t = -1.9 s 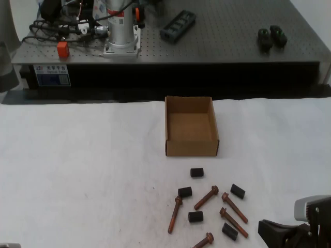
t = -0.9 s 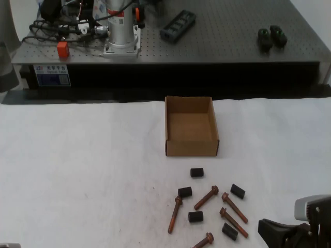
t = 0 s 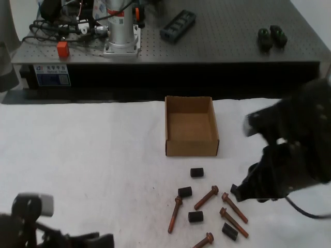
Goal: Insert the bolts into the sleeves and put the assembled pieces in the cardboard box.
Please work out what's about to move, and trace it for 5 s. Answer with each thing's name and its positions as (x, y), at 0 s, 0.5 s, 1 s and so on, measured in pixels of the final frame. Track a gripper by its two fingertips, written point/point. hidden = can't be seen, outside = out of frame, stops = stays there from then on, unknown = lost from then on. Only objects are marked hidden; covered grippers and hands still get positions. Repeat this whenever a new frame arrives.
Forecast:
black sleeve: (238, 191) hidden hidden (250, 159) (266, 185) (276, 207) (274, 211) (255, 217) (209, 197) (204, 165) (205, 147)
copper-coloured bolt: (175, 214) (175, 214) (175, 214) (175, 214) (175, 214) (175, 214) (174, 214) (185, 172) (204, 129) (207, 122) (205, 123)
left gripper: (112, 241)/(98, 238) (123, 235)/(109, 230) (126, 240)/(113, 233) (147, 212)/(135, 196) (171, 203)/(159, 196) (183, 210)/(170, 206) (180, 212)/(171, 208) (192, 167)/(186, 163) (211, 119)/(206, 115) (213, 113)/(209, 108) (208, 119)/(204, 113)
right gripper: (236, 194)/(251, 172) (231, 196)/(247, 196) (234, 196)/(244, 197) (241, 174)/(249, 170) (259, 192)/(267, 187) (270, 216)/(277, 210) (269, 220)/(276, 214) (250, 226)/(256, 220) (205, 209)/(210, 202) (198, 175)/(203, 169) (197, 154)/(202, 148)

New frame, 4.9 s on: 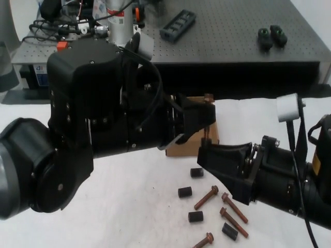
black sleeve: (205, 147) hidden hidden (175, 128) (175, 128) (175, 128) (175, 128) hidden hidden hidden hidden
copper-coloured bolt: (207, 123) (196, 122) (185, 120) (177, 126) (176, 130) (176, 130) (176, 130) hidden hidden hidden hidden
copper-coloured bolt: (234, 208) (234, 208) (234, 208) (234, 208) (234, 208) (234, 208) (234, 208) (243, 213) (259, 219) (274, 226) (280, 228)
left gripper: (214, 115)/(210, 110) (186, 132)/(182, 127) (158, 149)/(154, 144) (146, 157)/(142, 153) (146, 160)/(140, 155) (147, 162)/(136, 157) (149, 165)/(136, 159) (160, 176)/(146, 172) (178, 194)/(162, 193) (196, 212)/(178, 215) (202, 221)/(188, 223)
right gripper: (199, 157)/(204, 151) (190, 139)/(196, 135) (181, 122)/(187, 120) (177, 109)/(188, 109) (205, 140)/(219, 140) (223, 187)/(238, 187) (226, 207)/(237, 205) (237, 213)/(246, 209) (253, 219)/(261, 214) (268, 225)/(276, 219) (273, 226)/(282, 219)

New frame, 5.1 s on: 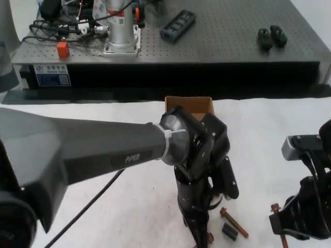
copper-coloured bolt: (280, 227) (238, 134) (212, 102) (212, 112) (209, 105) (204, 93) (200, 84) (199, 98) (206, 123) (207, 128) (207, 128)
black sleeve: hidden (207, 172) (207, 145) (205, 144) (201, 133) hidden hidden hidden (207, 124) stops
left gripper: (201, 222)/(189, 223) (212, 181)/(204, 175) (214, 159)/(208, 153) (213, 157)/(207, 151) (207, 145)/(202, 139) (204, 120)/(198, 115) (204, 91)/(197, 87) (203, 97)/(196, 95) (205, 111)/(191, 111) (191, 81)/(176, 77) (178, 110)/(159, 110)
right gripper: (273, 225)/(281, 219) (233, 131)/(238, 126) (205, 99)/(209, 91) (205, 109)/(209, 102) (211, 133)/(215, 125) (242, 160)/(245, 152) (286, 182)/(290, 174) (303, 212)/(306, 204) (301, 223)/(304, 215) (249, 227)/(263, 229) (231, 226)/(247, 227)

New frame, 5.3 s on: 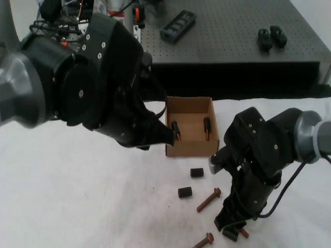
copper-coloured bolt: (234, 222) (234, 218) (250, 225) (266, 228) (270, 231) (270, 234) (270, 235) (270, 234) (259, 191) (231, 107) (221, 97)
black sleeve: (185, 192) (185, 192) (185, 192) (186, 199) (188, 205) (188, 207) (188, 208) (188, 208) hidden (205, 131) (211, 137)
left gripper: (171, 138)/(148, 142) (174, 165)/(160, 156) (184, 177)/(171, 172) (191, 182)/(174, 186) (193, 182)/(175, 186) (197, 191)/(179, 196) (202, 211)/(186, 217) (200, 212)/(187, 216) (199, 187)/(189, 185) (208, 143)/(202, 136) (218, 146)/(213, 140)
right gripper: (228, 225)/(242, 223) (231, 222)/(240, 219) (243, 226)/(253, 220) (259, 230)/(268, 222) (264, 235)/(273, 227) (265, 239)/(273, 231) (265, 240)/(274, 231) (265, 238)/(273, 230) (254, 193)/(261, 185) (224, 105)/(229, 97) (216, 93)/(220, 85)

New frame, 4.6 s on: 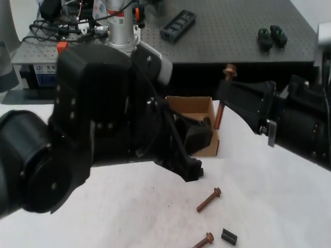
copper-coloured bolt: (224, 97) (220, 97) (214, 101) (208, 106) (197, 98) (188, 109) (188, 126) (188, 129) (188, 129) hidden (188, 129)
black sleeve: (205, 131) (212, 138) (209, 128) (207, 117) (202, 85) hidden (189, 127) (189, 127) (189, 127) hidden (189, 127)
left gripper: (210, 139)/(205, 133) (220, 148)/(215, 142) (217, 136)/(212, 129) (214, 123)/(209, 117) (205, 96)/(199, 91) (191, 105)/(184, 104) (193, 110)/(179, 110) (177, 95)/(162, 95) (163, 132)/(150, 132) (186, 194)/(172, 192) (209, 244)/(196, 243)
right gripper: (218, 94)/(222, 85) (215, 93)/(220, 85) (219, 99)/(223, 90) (223, 106)/(227, 96) (252, 134)/(255, 124) (269, 203)/(270, 195) (267, 215)/(281, 199) (229, 230)/(248, 226) (223, 241)/(236, 239) (253, 233)/(262, 225) (293, 226)/(296, 210)

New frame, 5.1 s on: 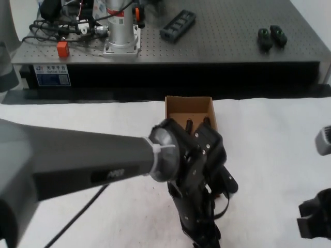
copper-coloured bolt: (188, 129) hidden hidden hidden (188, 129) hidden hidden hidden (185, 129) (182, 128) hidden
black sleeve: (189, 127) hidden hidden hidden (189, 127) hidden hidden hidden (186, 126) (182, 125) hidden
black sleeve: hidden hidden (281, 217) (249, 187) (216, 157) hidden hidden hidden (203, 129) (203, 129) hidden
copper-coloured bolt: hidden hidden (197, 151) (205, 131) (213, 111) (217, 110) (220, 113) (209, 115) (201, 124) (203, 130) hidden
left gripper: (209, 247)/(198, 246) (204, 190)/(194, 188) (204, 146)/(197, 143) (213, 122)/(207, 117) (222, 97)/(217, 92) (213, 105)/(205, 96) (200, 120)/(188, 107) (179, 145)/(163, 128) (163, 165)/(146, 148) (159, 169)/(142, 152) (157, 172)/(141, 155)
right gripper: (302, 228)/(304, 210) (291, 226)/(294, 213) (272, 215)/(276, 205) (241, 190)/(245, 181) (210, 166)/(214, 157) (208, 145)/(212, 137) (213, 124)/(218, 117) (205, 112)/(211, 109) (191, 113)/(202, 113) (188, 128)/(203, 127) (189, 154)/(203, 153)

